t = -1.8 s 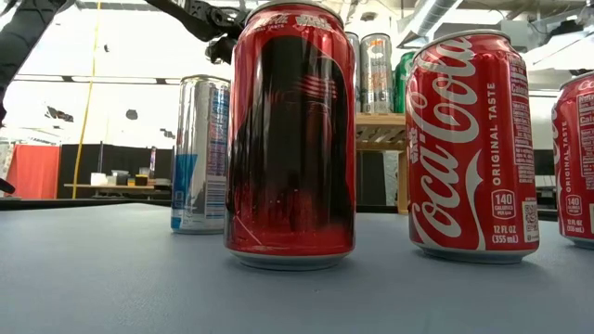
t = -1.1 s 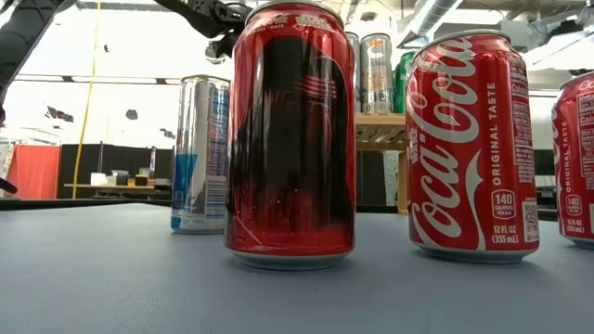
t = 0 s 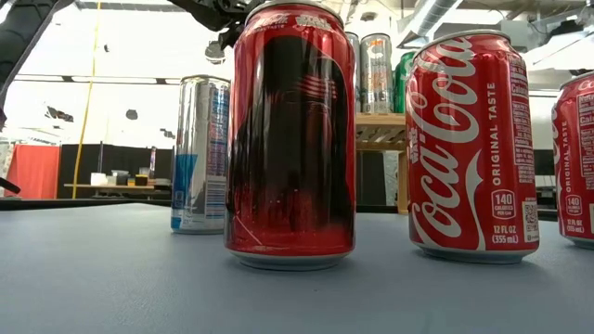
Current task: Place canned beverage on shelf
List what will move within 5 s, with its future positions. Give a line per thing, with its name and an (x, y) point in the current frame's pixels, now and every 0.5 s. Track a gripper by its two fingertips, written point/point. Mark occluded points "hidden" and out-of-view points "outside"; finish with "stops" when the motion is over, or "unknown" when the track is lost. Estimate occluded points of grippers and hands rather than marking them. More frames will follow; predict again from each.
robot's left gripper: (307, 97)/(313, 90) (298, 87)/(305, 80) (294, 80)/(301, 73) (288, 72)/(296, 64) (293, 86)/(302, 79) (294, 83)/(301, 76) (298, 88)/(305, 80) (301, 90)/(308, 83) (302, 95)/(308, 88) (303, 93)/(310, 85) (306, 88)/(312, 80)

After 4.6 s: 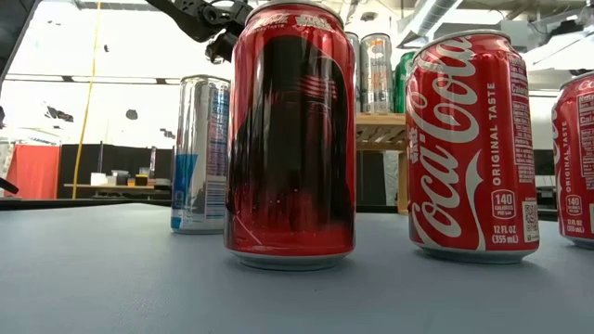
robot's left gripper: (304, 93)/(310, 84) (305, 89)/(311, 81) (297, 92)/(302, 81) (300, 95)/(305, 85) (284, 104)/(289, 97) (290, 104)/(294, 103) (302, 102)/(302, 101) (298, 86)/(298, 86) (322, 84)/(322, 84) stops

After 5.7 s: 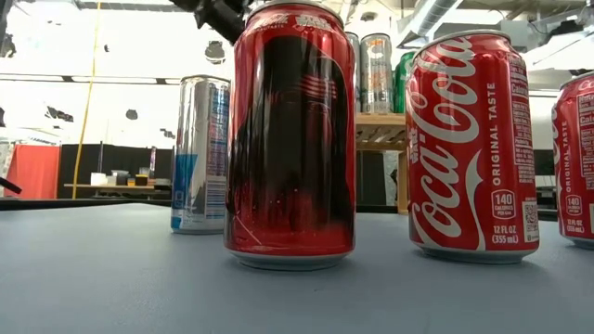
robot's left gripper: (294, 76)/(294, 76) (263, 50)/(263, 50) (236, 11)/(234, 7) (207, 26)/outside (164, 87)/(147, 62) (203, 62)/(189, 51) (209, 54)/(185, 35) (221, 78)/(183, 52) (230, 101)/(188, 77) (240, 118)/(196, 96) (242, 119)/(205, 101)

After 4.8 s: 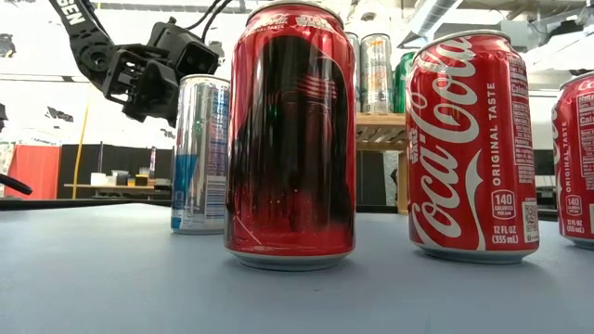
blue and silver Red Bull can: hidden hidden hidden (217, 63) (232, 47) (231, 61) hidden hidden hidden hidden hidden
robot's left gripper: (246, 118)/(204, 98) (238, 117)/(208, 100) (231, 96)/(212, 76) (227, 50)/(218, 25) (236, 25)/(237, 11) (235, 37)/(240, 29) (271, 34)/(267, 17) (295, 50)/(291, 37) (303, 54)/(299, 43) (308, 65)/(304, 55) (308, 67)/(305, 58)

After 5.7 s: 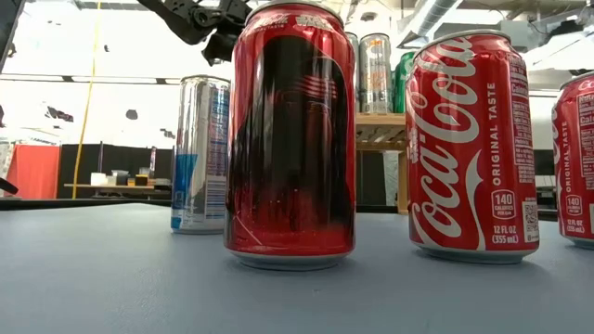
robot's left gripper: (311, 69)/(309, 57) (307, 74)/(307, 61) (303, 80)/(303, 65) (291, 93)/(291, 77) (297, 83)/(296, 78) (298, 85)/(298, 85) (307, 91)/(307, 91) (315, 81)/(315, 81) (304, 71)/(304, 71) (299, 84)/(299, 84) (303, 81)/(303, 81)

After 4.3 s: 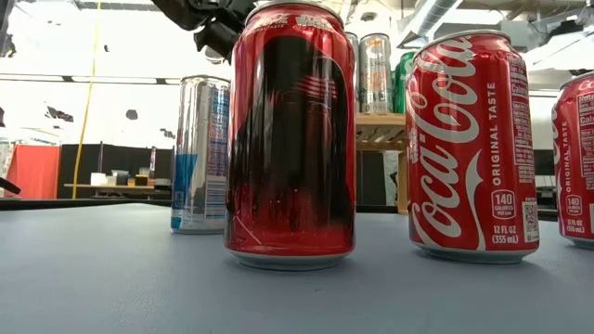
robot's left gripper: (298, 86)/(298, 86) (300, 83)/(300, 83) (296, 88)/(296, 88) (249, 41)/(249, 41) outside outside outside outside (214, 58)/(183, 29) (217, 72)/(176, 37) (219, 94)/(178, 65)

